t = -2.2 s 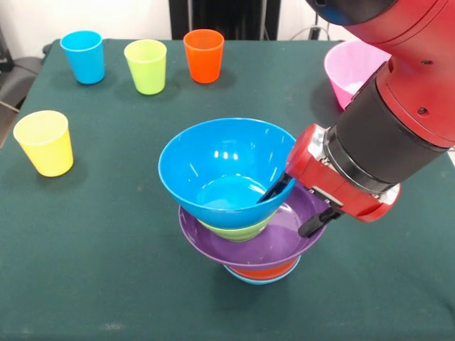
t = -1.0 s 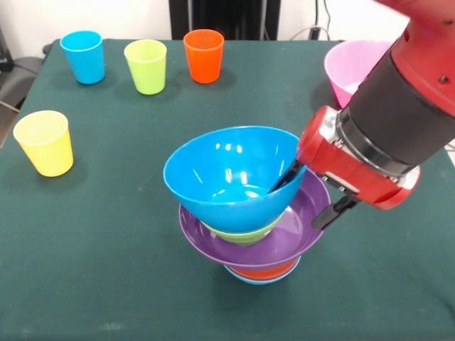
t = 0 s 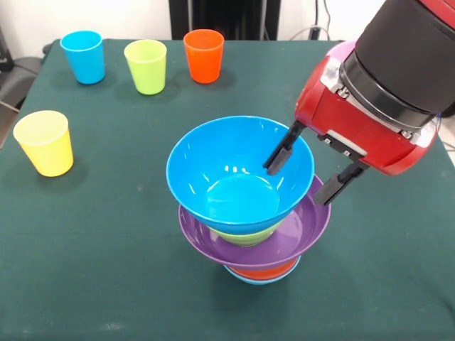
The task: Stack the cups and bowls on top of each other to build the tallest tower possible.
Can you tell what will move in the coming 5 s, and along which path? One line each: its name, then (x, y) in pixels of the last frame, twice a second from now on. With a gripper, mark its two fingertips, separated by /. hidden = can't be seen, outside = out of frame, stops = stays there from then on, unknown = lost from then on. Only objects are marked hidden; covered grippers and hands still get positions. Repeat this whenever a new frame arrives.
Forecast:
red robot gripper: (269, 171)/(318, 202) (272, 164)/(322, 194) (284, 146)/(334, 174) (315, 88)/(365, 113) (332, 44)/(379, 66) (326, 70)/(368, 92) (341, 92)/(380, 115) (355, 87)/(392, 112) (363, 101)/(403, 124) (366, 121)/(402, 144) (360, 135)/(390, 159)

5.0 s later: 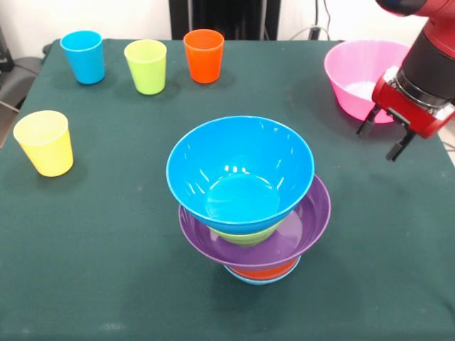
red robot gripper: (360, 135)/(390, 159) (356, 123)/(383, 149) (356, 104)/(385, 129) (381, 86)/(412, 112) (402, 84)/(432, 109) (406, 97)/(436, 120) (391, 121)/(421, 142) (377, 132)/(405, 153) (379, 118)/(407, 140) (398, 85)/(429, 110) (417, 49)/(450, 69)

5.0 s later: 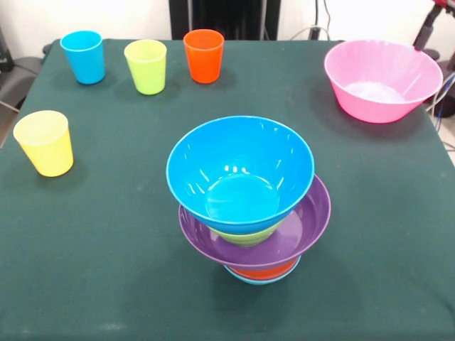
red robot gripper: (417, 49)/(450, 69) (392, 44)/(422, 63) (371, 58)/(399, 76) (359, 67)/(385, 85) (317, 61)/(339, 79) (282, 53)/(301, 73) (284, 56)/(306, 75) (290, 58)/(312, 75) (287, 48)/(308, 65) (304, 35)/(328, 50) (322, 30)/(353, 39)

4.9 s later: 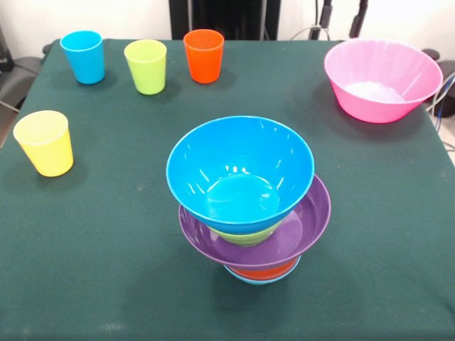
large pink bowl: (382, 80) (382, 80) (382, 80) (382, 80) (385, 80) (379, 83) (378, 86) (374, 89) (372, 90) (370, 91) (369, 94)
red robot gripper: (323, 28)/(353, 38) (320, 39)/(354, 46) (316, 55)/(352, 60) (328, 90)/(363, 93) (328, 99)/(363, 96) (315, 100)/(350, 98) (307, 101)/(341, 100) (300, 102)/(332, 102) (294, 102)/(325, 103) (292, 101)/(321, 104) (295, 100)/(319, 103)

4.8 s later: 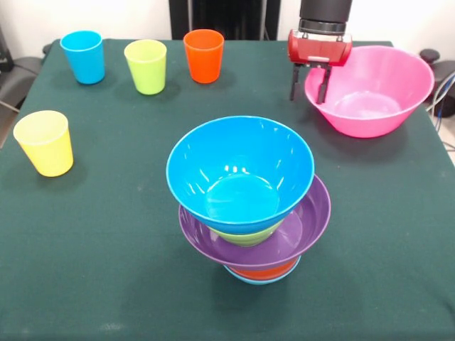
large pink bowl: (369, 91) (370, 99) (370, 101) (378, 98) (396, 85) (428, 63) (450, 37) (444, 16) (416, 6) (380, 0) (382, 0)
red robot gripper: (292, 100)/(320, 104) (300, 100)/(318, 102) (302, 99)/(318, 101) (314, 89)/(327, 89) (339, 74)/(351, 72) (373, 56)/(386, 53) (397, 34)/(411, 29) (385, 13)/(399, 7) (348, 4)/(363, 0) (308, 0)/(323, 0) (306, 0)/(321, 0)

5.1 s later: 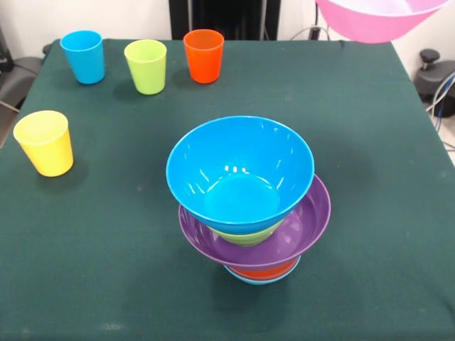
large pink bowl: (382, 0) (381, 0) (372, 0) (367, 9) (360, 17) (340, 30) (314, 52) (282, 80) (255, 111) (234, 133) (227, 139)
red robot gripper: (306, 0)/(321, 0) (299, 0)/(316, 0) (286, 11)/(302, 0) (279, 26)/(297, 11) (269, 40)/(288, 22) (241, 57)/(261, 39) (210, 83)/(230, 64) (178, 117)/(197, 100) (152, 152)/(171, 137) (132, 175)/(151, 161) (128, 181)/(147, 168)

